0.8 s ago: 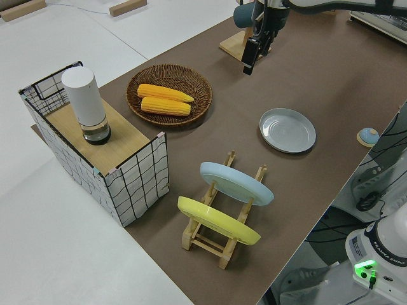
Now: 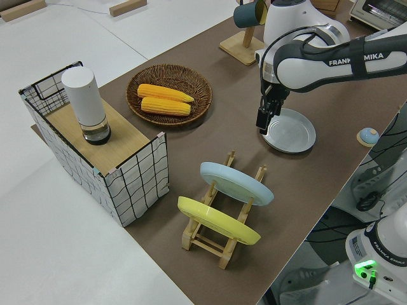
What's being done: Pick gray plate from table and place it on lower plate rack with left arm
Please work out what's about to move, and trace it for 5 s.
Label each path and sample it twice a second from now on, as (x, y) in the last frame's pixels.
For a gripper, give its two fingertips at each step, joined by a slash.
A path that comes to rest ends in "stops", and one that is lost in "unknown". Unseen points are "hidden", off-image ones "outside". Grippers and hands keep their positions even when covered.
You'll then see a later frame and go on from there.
gray plate: (287, 130) (287, 130) (285, 127) (279, 118) (273, 109) (264, 120) (255, 132) (250, 142) (252, 151) (252, 155) (251, 156)
robot gripper: (263, 133)/(277, 114) (269, 145)/(278, 132) (272, 147)/(277, 139) (269, 135)/(273, 128) (266, 122)/(268, 118) (262, 125)/(263, 121) (257, 129)/(258, 124) (255, 134)/(256, 129) (259, 143)/(260, 138) (260, 144)/(262, 135) (264, 132)/(265, 121)

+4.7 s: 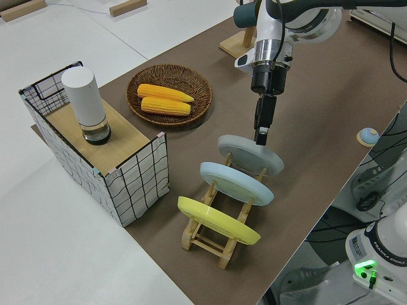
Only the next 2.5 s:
robot gripper: (261, 144)/(263, 132) (266, 121)/(267, 110) (270, 99)/(271, 90) (266, 87)/(274, 76) (262, 75)/(277, 62) (259, 68)/(279, 55)

